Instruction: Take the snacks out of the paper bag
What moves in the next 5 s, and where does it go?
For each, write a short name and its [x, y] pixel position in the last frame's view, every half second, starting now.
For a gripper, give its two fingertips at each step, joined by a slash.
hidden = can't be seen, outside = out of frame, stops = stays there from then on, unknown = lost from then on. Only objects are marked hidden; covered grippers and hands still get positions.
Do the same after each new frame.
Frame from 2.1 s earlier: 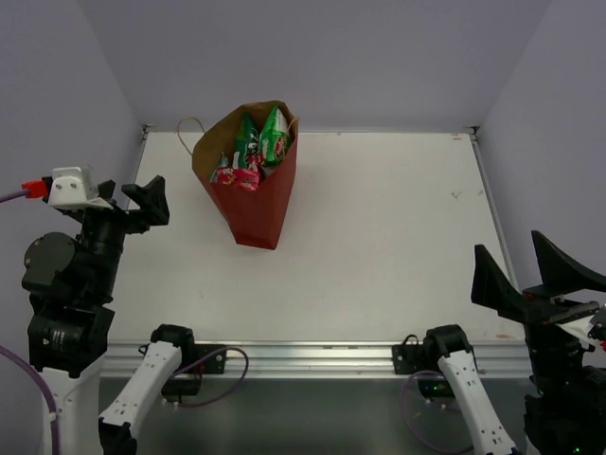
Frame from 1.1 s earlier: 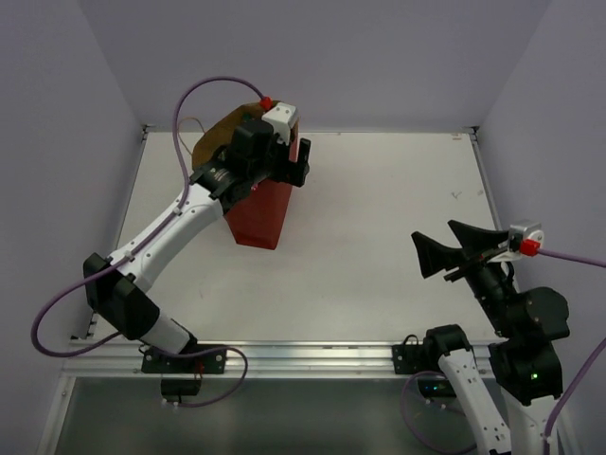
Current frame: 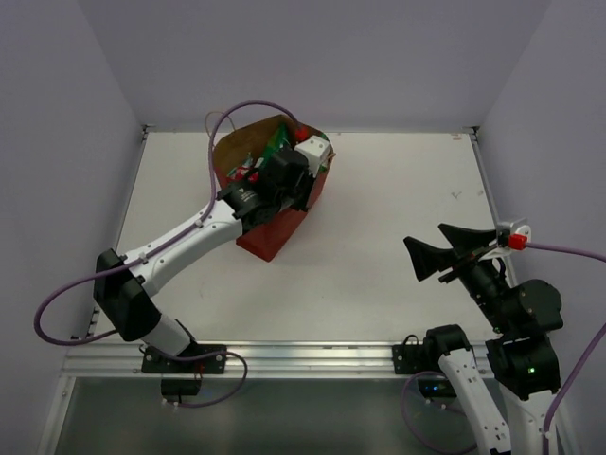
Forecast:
red paper bag: [272, 187] [294, 200] [294, 200] [294, 200] [294, 200] [292, 200] [284, 206] [282, 213] [278, 214] [275, 218] [275, 218]
small pink snack packet: [253, 178] hidden [274, 201] [274, 201] [274, 202] [276, 209] [274, 227] [267, 241] [261, 247] [258, 251] [260, 252]
small pink snack packet: [240, 174] hidden [260, 191] [260, 191] [261, 192] [264, 196] [262, 213] [249, 222] [243, 227] stops
crumpled pink snack packet: hidden hidden [296, 191] [296, 191] [296, 192] [296, 195] [295, 204] [293, 215] hidden hidden hidden
teal snack pouch: [241, 167] hidden [260, 178] [260, 178] [261, 178] [262, 177] [261, 180] [259, 186] [255, 188] [253, 191] [250, 192]
dark green chip bag: [275, 150] [303, 168] [302, 168] [302, 168] [302, 168] [298, 170] [290, 184] [289, 194] [283, 195] stops
bright green Chuba chip bag: [311, 155] [328, 179] [328, 179] [327, 179] [327, 180] [328, 189] [323, 212] [316, 229] [312, 231] stops
robot's left gripper: [310, 193]/[310, 193] [300, 196]/[331, 214] [236, 141]/[271, 149] [235, 154]/[260, 159] [255, 154]/[255, 154] [250, 150]/[250, 150] [265, 165]/[265, 165] [261, 165]/[261, 165] [253, 170]/[253, 170] stops
robot's right gripper: [406, 235]/[438, 222] [406, 237]/[438, 224] [400, 244]/[431, 227] [392, 251]/[420, 230] [390, 252]/[418, 229] [386, 239]/[413, 216] [341, 218]/[364, 196] [274, 237]/[293, 224] [257, 231]/[274, 220] [256, 236]/[263, 230] [253, 247]/[258, 242]

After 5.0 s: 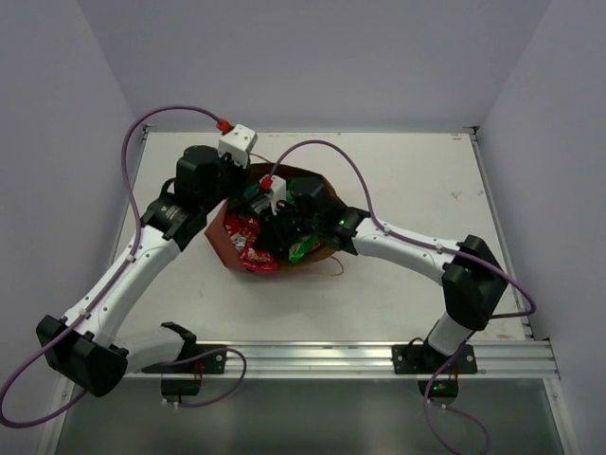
small pink snack packet: [260, 252] [290, 226] [373, 197] [370, 224] [370, 224] [370, 224] [370, 224] hidden [370, 224] stops
small pink snack packet: [241, 230] [248, 242] [251, 241] [251, 240] [251, 240] [250, 241] [253, 232] [312, 197] [368, 180] [363, 191] [363, 193]
robot's left gripper: [249, 171]/[249, 171] [242, 169]/[242, 169] [239, 169]/[239, 169] stops
robot's right gripper: [254, 247]/[257, 243] [298, 200]/[300, 199] [385, 188]/[388, 189] [370, 186]/[394, 192] [258, 220]/[277, 202] [242, 239]/[261, 221] [250, 231]/[250, 231] [322, 174]/[322, 173] [378, 173]/[379, 173] [377, 173]/[399, 183] [287, 193]/[313, 179]

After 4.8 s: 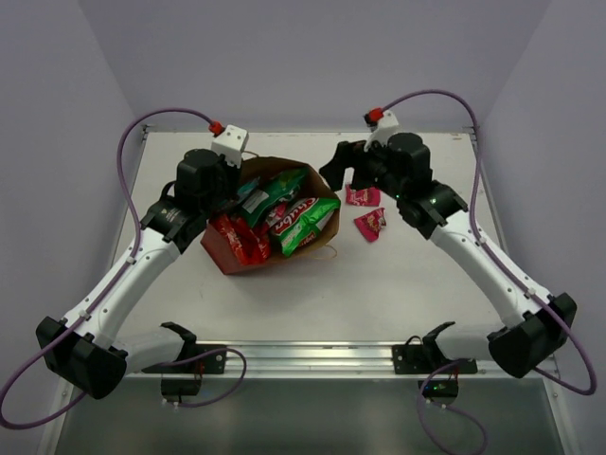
crumpled pink snack packet: [276, 216] hidden hidden hidden [290, 191] [390, 182] [402, 211] stops
red snack bag: [231, 239] [232, 241] [232, 241] [231, 240] [230, 241] [233, 243] [235, 238] [238, 246] stops
dark green chip bag: [273, 196] [273, 198] [272, 197] [271, 196] [269, 197] [269, 199] [277, 196] [279, 205] [279, 206] stops
bright green Chuba chip bag: [305, 225] [306, 227] [305, 227] [302, 226] [298, 226] [303, 225] [306, 223] [311, 236] [308, 239] stops
robot's right gripper: [322, 170]/[350, 163] [259, 238]/[279, 218] [261, 230]/[280, 212] [267, 216]/[270, 214] [282, 199]/[282, 198] [404, 173]/[404, 173] [392, 196]/[414, 207] [298, 202]/[319, 190] [252, 219]/[271, 212] [242, 193]/[262, 199] [240, 197]/[261, 208]

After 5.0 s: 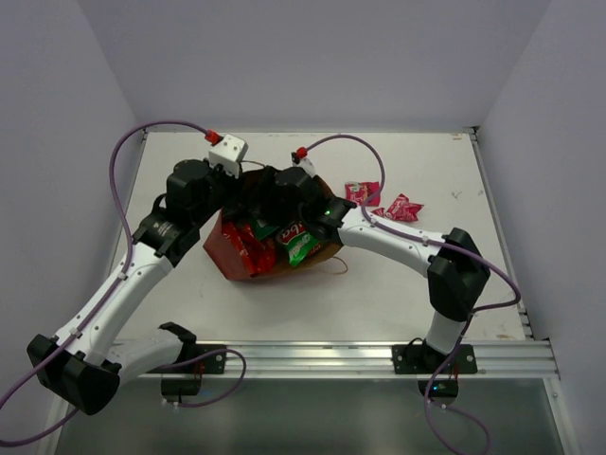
red paper bag: [274, 225] [273, 227] [271, 225] [270, 225] [266, 225] [260, 216] [261, 214] [267, 217] [270, 220] [269, 234] [265, 236]
teal snack pouch: hidden hidden [245, 199] [244, 198] [274, 171] [380, 142] [391, 157] [403, 178] stops
red snack bag: [259, 249] [261, 251] [261, 250] [260, 249] [256, 247] [249, 240] [250, 240] [253, 242] [254, 244] [245, 256] [245, 259]
red snack bag: [239, 248] [241, 250] [240, 249] [240, 248] [237, 247] [229, 240] [231, 240] [233, 242] [234, 244] [223, 253] [224, 256]
dark green chip bag: [277, 209] [277, 211] [274, 210] [269, 209] [263, 205] [257, 194] [262, 193] [268, 197] [271, 200] [277, 216] [274, 218]
bright green Chuba chip bag: [304, 237] [306, 238] [303, 233] [301, 230] [300, 219] [292, 209] [295, 210] [301, 216] [305, 222] [299, 251] [298, 254]
robot's left gripper: [245, 177]/[245, 177] [246, 181]/[246, 181] [244, 182]/[244, 182] [238, 180]/[238, 180] [225, 177]/[225, 177] [211, 170]/[211, 170] [222, 171]/[222, 171] [233, 173]/[233, 173] [236, 175]/[236, 175] [240, 185]/[240, 185] [238, 189]/[238, 189]
robot's right gripper: [241, 197]/[261, 209] [242, 191]/[260, 205] [241, 195]/[246, 199] [243, 199]/[243, 199] [271, 164]/[271, 164] [386, 119]/[386, 119] [397, 143]/[397, 143] [402, 139]/[427, 152] [250, 247]/[270, 227] [236, 279]/[256, 257] [236, 265]/[258, 250]

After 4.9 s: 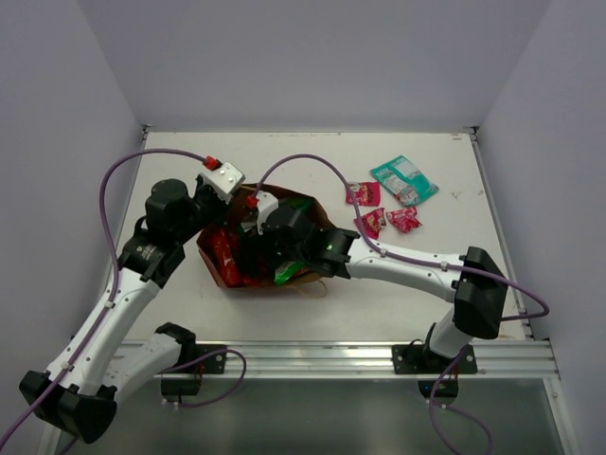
red paper bag: [265, 236] [265, 236] [265, 236] [257, 229] [251, 222] [246, 214] [248, 216] [250, 219] [250, 219] [245, 220] [240, 219]
red snack bag: [244, 259] [246, 258] [247, 255] [257, 230] [335, 175] [328, 214] [328, 224] stops
red snack bag: [223, 256] [224, 256] [224, 257] [218, 253] [220, 249] [217, 241] [222, 239] [225, 240] [224, 242] [244, 218] [299, 179]
dark green chip bag: [275, 218] [272, 217] [271, 214] [259, 203] [249, 199] [241, 192] [245, 192] [247, 195] [245, 195] [237, 197] [231, 196]
bright green Chuba chip bag: [297, 254] [299, 253] [298, 250] [289, 235] [282, 223] [275, 215] [278, 219] [283, 224] [283, 226] [273, 224] [266, 219]
robot's left gripper: [238, 189]/[238, 189] [238, 189]/[238, 189] [234, 187]/[234, 187] [218, 182]/[218, 182] [204, 171]/[204, 171] [202, 163]/[202, 163] [214, 169]/[214, 169] [215, 172]/[215, 172] [217, 173]/[217, 173] [199, 172]/[199, 172] [189, 172]/[189, 172]
robot's right gripper: [239, 265]/[261, 248] [237, 256]/[251, 247] [249, 246]/[249, 246] [252, 227]/[253, 227] [351, 146]/[351, 145] [334, 206]/[335, 205] [285, 193]/[311, 178] [228, 244]/[248, 225] [210, 244]/[223, 232] [231, 229]/[231, 229] [321, 154]/[321, 154]

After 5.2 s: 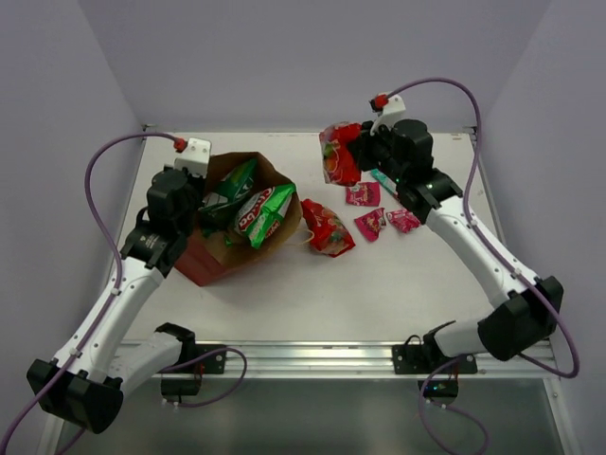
red snack bag: [341, 154] [325, 177] [317, 178] hidden [312, 191] [312, 191] [312, 191] [312, 191] [312, 191] [312, 191] hidden
dark green chip bag: [229, 194] [230, 195] [231, 196] [231, 197] [233, 199] [241, 193] [295, 146] [337, 130] [342, 143] [350, 146] [350, 146]
robot's left gripper: [189, 174]/[189, 174] [193, 176]/[193, 176] [195, 177]/[195, 177] [196, 178]/[196, 178] [201, 179]/[201, 179] [197, 179]/[197, 179] [193, 180]/[193, 180] [195, 180]/[195, 180] [199, 180]/[199, 180] stops
robot's right gripper: [347, 145]/[347, 145] [320, 166]/[335, 164] [293, 154]/[325, 143] [235, 207]/[266, 202] [219, 198]/[244, 202] [239, 199]/[239, 199] [323, 136]/[324, 136] [343, 117]/[343, 117] [346, 134]/[370, 142] [309, 141]/[339, 141] [259, 209]/[289, 213]

